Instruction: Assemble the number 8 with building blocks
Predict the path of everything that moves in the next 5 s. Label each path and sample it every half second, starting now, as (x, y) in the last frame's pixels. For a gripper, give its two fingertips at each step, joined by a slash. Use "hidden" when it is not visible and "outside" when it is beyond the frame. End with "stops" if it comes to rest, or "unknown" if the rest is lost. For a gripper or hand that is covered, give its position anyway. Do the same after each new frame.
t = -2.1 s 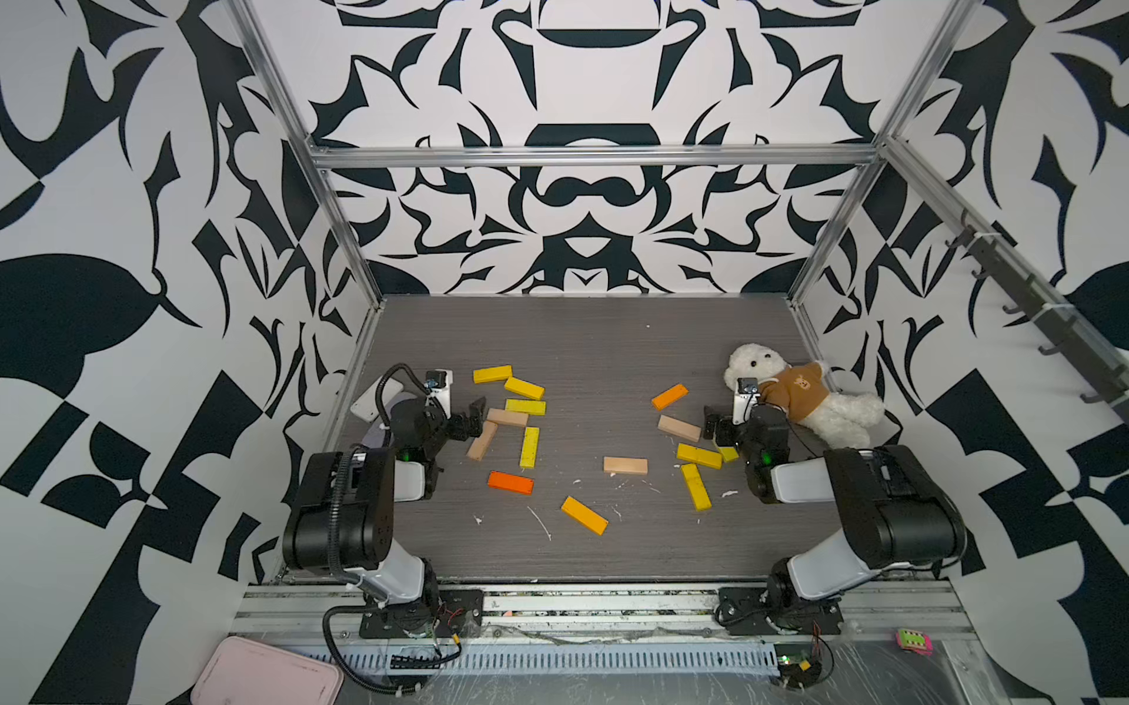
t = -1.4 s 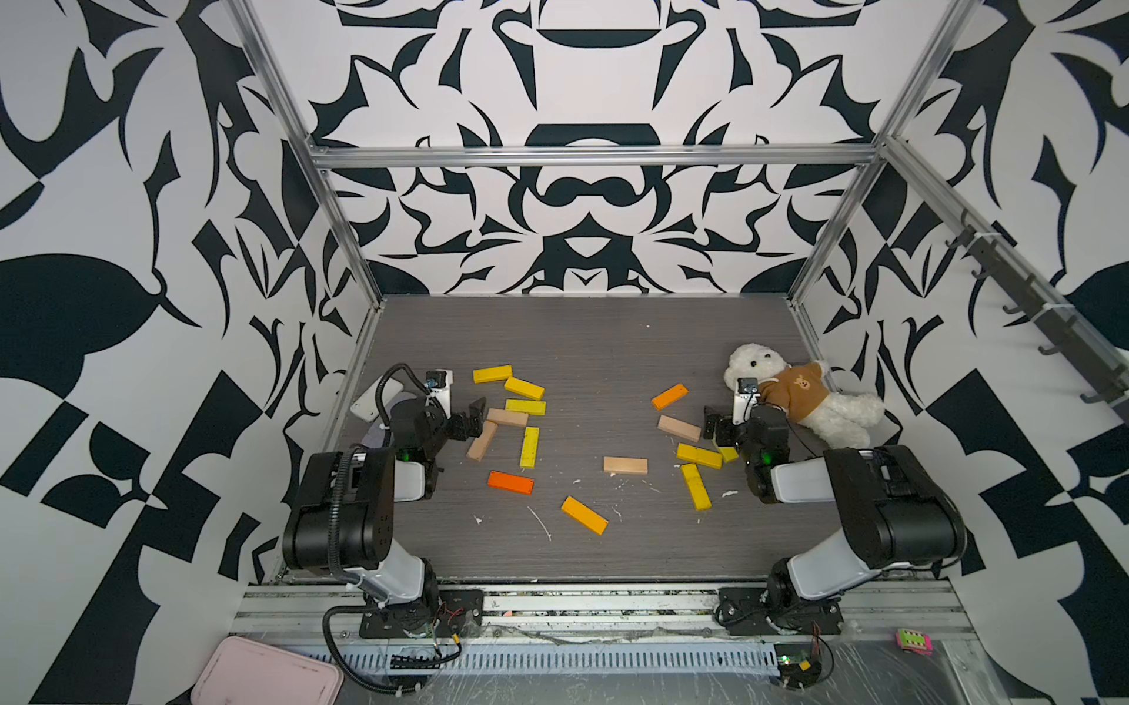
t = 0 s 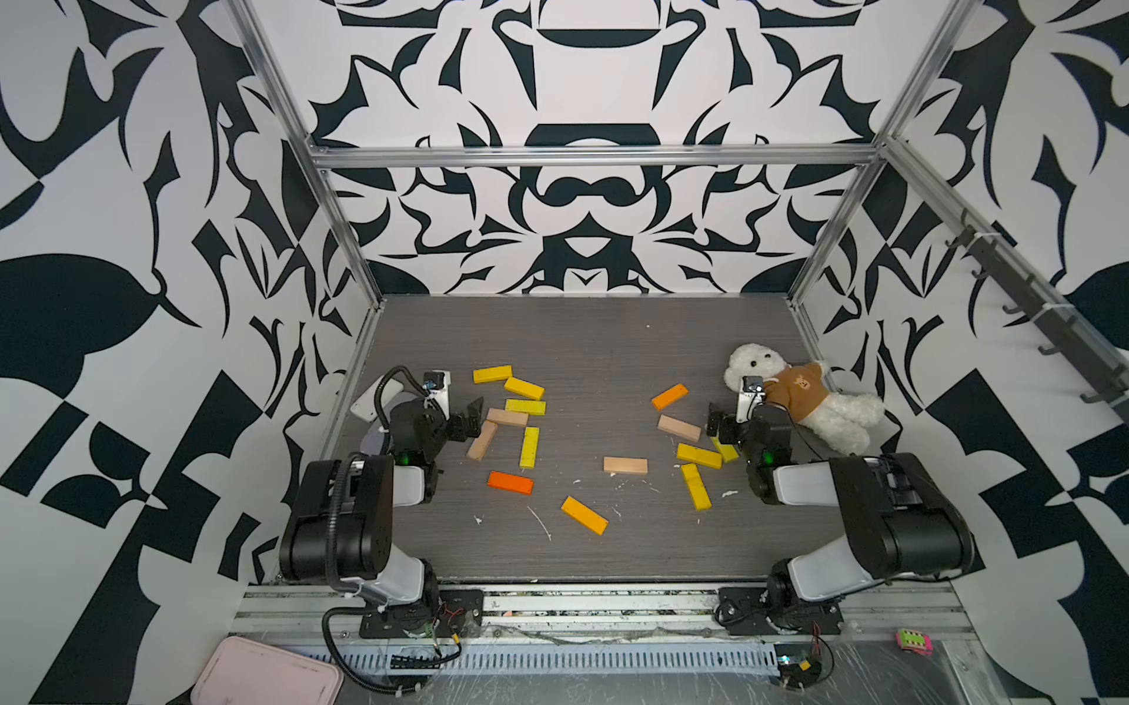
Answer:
robot's left gripper: (441, 394)/(481, 399) (452, 360)/(496, 358) (493, 382)/(534, 366) (513, 403)/(552, 386) (520, 390)/(553, 375) (516, 390)/(545, 377) (511, 388)/(538, 376) (511, 385)/(539, 374) (509, 393)/(542, 382) (513, 388)/(540, 380) (520, 391)/(538, 389)
robot's right gripper: (714, 403)/(757, 404) (689, 368)/(733, 368) (631, 402)/(672, 393) (624, 414)/(664, 403) (624, 413)/(666, 402) (626, 412)/(667, 401) (619, 418)/(659, 402) (605, 411)/(648, 393) (620, 416)/(661, 400) (625, 420)/(665, 405) (634, 424)/(671, 411)

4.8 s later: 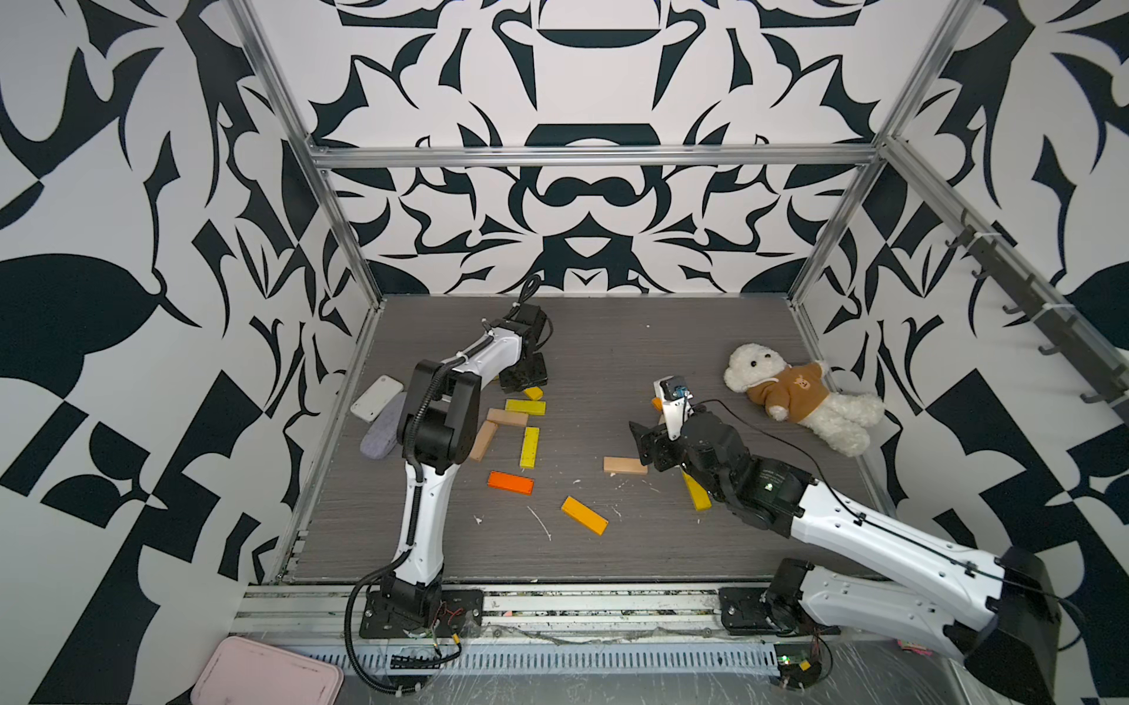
lemon yellow block: (526, 407) (520, 419) (518, 426) (515, 430) (512, 430) hidden hidden (480, 414) stops
natural wood block: (506, 418) (503, 427) (500, 437) (499, 441) (499, 442) (489, 441) stops
natural wood block: (482, 441) (478, 446) (472, 455) stops
robot's left gripper: (516, 388)/(537, 383) (519, 407)/(536, 407) (513, 414)/(536, 416) (551, 425)/(579, 427) (546, 438)/(575, 437) (514, 430)/(545, 424) (499, 419)/(532, 412) (509, 400)/(537, 393) (514, 395)/(536, 392) (513, 398)/(528, 397) (509, 410)/(527, 410)
robot's right gripper: (634, 422)/(673, 408) (631, 427)/(667, 416) (628, 428)/(663, 419) (625, 428)/(662, 420) (633, 430)/(670, 423) (630, 434)/(667, 426) (631, 435)/(667, 428) (639, 432)/(673, 428) (642, 439)/(676, 434) (644, 442)/(677, 439) (647, 447)/(678, 443)

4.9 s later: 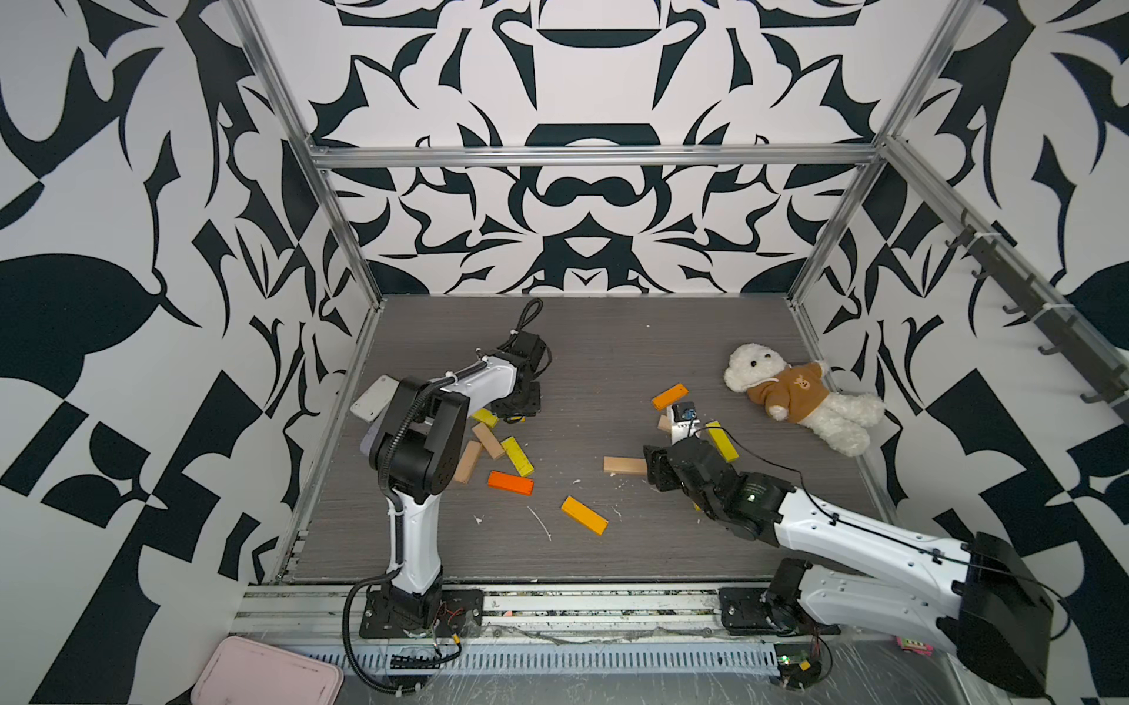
yellow block: hidden hidden hidden (492, 375) (492, 375) (491, 375) (490, 374) (490, 375) (488, 374) (506, 380) (537, 390)
robot's left gripper: (510, 410)/(526, 410) (501, 396)/(531, 394) (488, 375)/(517, 377) (486, 360)/(514, 369) (483, 364)/(511, 374) (482, 364)/(510, 372) (485, 363)/(510, 369) (484, 369)/(507, 374) (481, 370)/(494, 373) (497, 360)/(508, 364) (556, 374)/(564, 382)

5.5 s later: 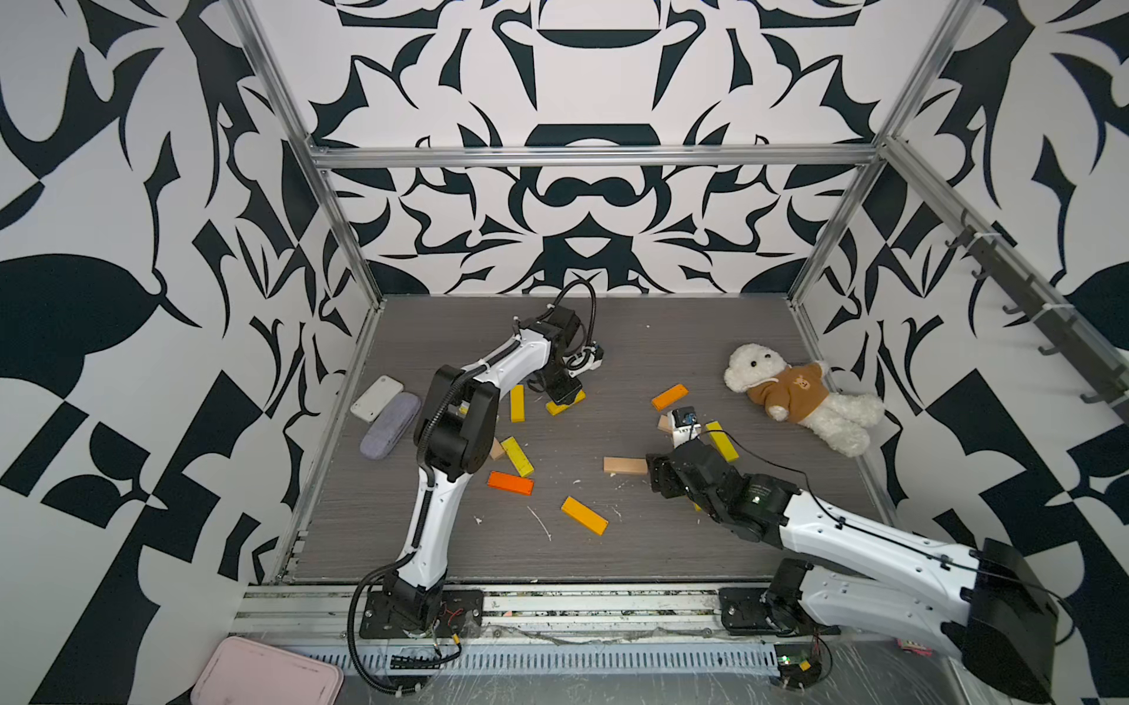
yellow block: (566, 400) (565, 400) (564, 400) (563, 400) (562, 398) (561, 396) (557, 394) (552, 393) stops
robot's left gripper: (562, 391)/(571, 402) (555, 392)/(569, 406) (507, 394)/(539, 395) (493, 402)/(530, 389) (494, 404)/(529, 388) (496, 394)/(529, 376) (502, 393)/(534, 375) stops
robot's right gripper: (648, 455)/(682, 450) (627, 443)/(658, 436) (589, 419)/(620, 403) (570, 407)/(599, 389) (558, 402)/(583, 387) (557, 398)/(580, 390) (552, 396)/(574, 389) (548, 395)/(569, 387) stops

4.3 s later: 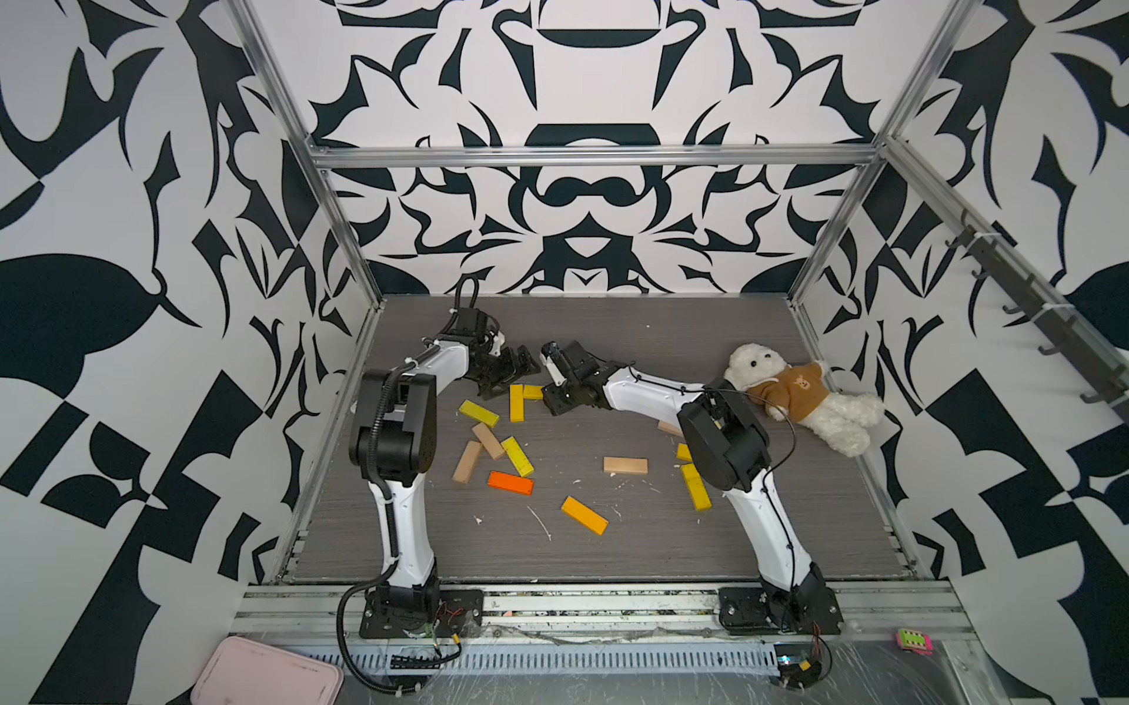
lemon yellow block: (517, 456) (517, 456) (517, 456) (517, 456) (517, 456) (517, 456) (538, 455) (547, 444) stops
robot's left gripper: (509, 389)/(539, 370) (512, 390)/(542, 372) (501, 387)/(534, 369) (471, 409)/(505, 386) (449, 431)/(480, 401) (448, 435)/(478, 404) (450, 431)/(481, 402) (459, 431)/(489, 403) (467, 433)/(499, 406) stops
robot's right gripper: (540, 397)/(559, 387) (541, 396)/(561, 387) (540, 399)/(565, 387) (536, 423)/(558, 409) (509, 457)/(526, 442) (509, 458)/(521, 447) (538, 456)/(546, 447) (542, 446)/(554, 433) (547, 450)/(564, 433) (550, 455)/(570, 442) (556, 452)/(571, 444)

